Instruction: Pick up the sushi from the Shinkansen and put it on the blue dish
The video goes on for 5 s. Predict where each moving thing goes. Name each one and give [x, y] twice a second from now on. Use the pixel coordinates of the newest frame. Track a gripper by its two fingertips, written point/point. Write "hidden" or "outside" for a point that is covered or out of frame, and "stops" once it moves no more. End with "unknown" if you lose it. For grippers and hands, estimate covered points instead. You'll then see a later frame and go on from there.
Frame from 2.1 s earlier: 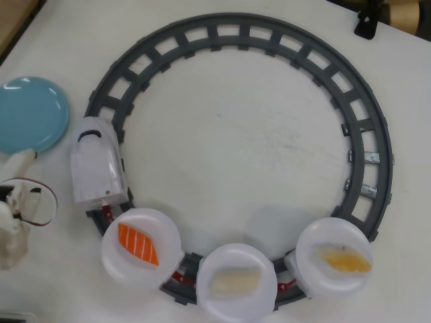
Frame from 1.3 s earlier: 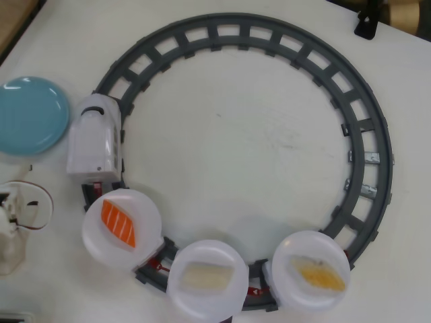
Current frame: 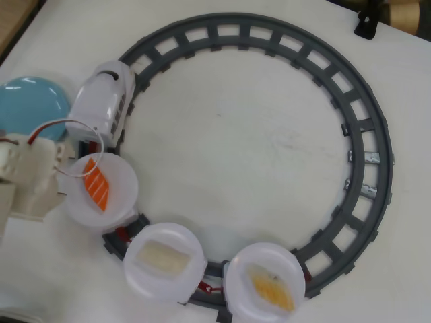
yellow sushi: [271, 288] [252, 289] [233, 289] [214, 287] [195, 283] [177, 276] [160, 267] [145, 257] [130, 245] [118, 232] [108, 217]
orange salmon sushi: [96, 184] [93, 169] [90, 154] [89, 137] [89, 119] [92, 107] [96, 92] [103, 78] [111, 66] [120, 54] [130, 43]
white sushi: [164, 258] [150, 247] [137, 236] [124, 224] [114, 211] [106, 197] [100, 182] [94, 166] [88, 150] [87, 135] [88, 120]
white Shinkansen toy locomotive: [102, 104] [109, 92] [116, 81] [123, 70] [133, 60] [144, 52] [154, 44] [167, 36] [181, 30] [195, 25] [209, 22]
train car with white plate: [101, 192] [97, 177] [94, 162] [91, 146] [92, 131] [94, 117] [98, 104] [104, 91] [112, 78] [121, 67] [131, 57]
train car with white plate: [165, 263] [152, 253] [138, 243] [125, 231] [115, 218] [107, 204] [100, 188] [96, 174] [93, 159] [91, 144] [93, 129]
train car with white plate: [265, 283] [247, 282] [229, 282] [211, 281] [194, 277] [178, 270] [163, 262] [148, 253] [134, 241] [123, 229] [113, 216]
white robot gripper: [73, 152]/[66, 194] [80, 141]/[71, 183] [87, 130]/[75, 172] [92, 137]/[81, 179] [92, 160]/[81, 198] [91, 170]/[72, 209] [82, 145]/[65, 184] [86, 138]/[72, 177] [93, 114]/[80, 152] [82, 113]/[72, 152] [64, 103]/[57, 140]

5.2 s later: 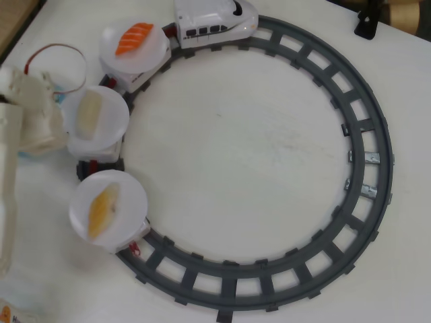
yellow sushi: [104, 211] [94, 195] [90, 181] [87, 165] [89, 147] [86, 123] [49, 105] [0, 101] [2, 102] [4, 106] [7, 112]
orange salmon sushi: [134, 39] [145, 30] [158, 22] [171, 15] [185, 9] [200, 5] [215, 2] [230, 1] [244, 1] [259, 3] [273, 6]
white sushi: [89, 114] [94, 98] [100, 83] [107, 70] [115, 57] [125, 45] [136, 36] [148, 27] [161, 19] [174, 12] [187, 8]
white Shinkansen toy locomotive: [215, 20] [229, 19] [243, 20] [257, 22] [271, 24] [284, 28] [297, 33] [309, 38] [320, 45] [331, 54] [340, 64]
train car with white plate: [135, 53] [146, 44] [158, 36] [170, 29] [184, 22] [198, 17] [212, 14] [226, 12] [240, 12] [253, 14] [266, 18]
train car with white plate: [94, 122] [97, 109] [102, 96] [110, 83] [119, 71] [128, 60] [138, 50] [150, 42] [161, 34] [174, 28] [187, 23]
train car with white plate: [109, 211] [102, 195] [97, 180] [94, 165] [92, 149] [93, 133] [95, 118] [98, 104] [103, 92] [111, 79] [120, 69]
white robot gripper: [57, 100]/[51, 136] [83, 148]/[68, 183] [90, 161]/[73, 195] [88, 151]/[73, 180] [90, 137]/[78, 159] [85, 115]/[78, 131] [46, 98]/[43, 116] [0, 92]/[0, 112] [5, 96]/[0, 114] [9, 99]/[3, 119] [8, 96]/[2, 120]

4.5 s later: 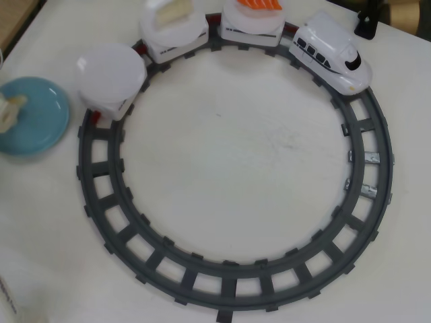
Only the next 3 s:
yellow sushi: [4, 106] [7, 112] [11, 118] [11, 120] hidden hidden [11, 120]
orange salmon sushi: [259, 3] [273, 6] [287, 10] [300, 16] [313, 22] [326, 30] [338, 39]
white sushi: [174, 12] [187, 8] [201, 5] [215, 2] [230, 1] [245, 1] [259, 3]
white Shinkansen toy locomotive: [331, 54] [340, 64] [348, 73] [357, 85] [364, 97] [370, 110] [374, 124]
train car with white plate: [253, 14] [266, 18] [280, 21] [293, 27] [306, 33] [319, 40] [330, 49]
train car with white plate: [174, 28] [187, 23] [200, 18] [213, 15] [227, 13] [241, 13] [255, 14]
train car with white plate: [111, 79] [120, 69] [129, 59] [139, 50] [150, 41] [162, 34] [175, 26]
white robot gripper: [9, 99]/[3, 119] [8, 96]/[2, 120] [8, 93]/[0, 121] [33, 93]/[23, 123] [102, 78]/[95, 115] [105, 106]/[96, 147] [31, 153]/[33, 188]

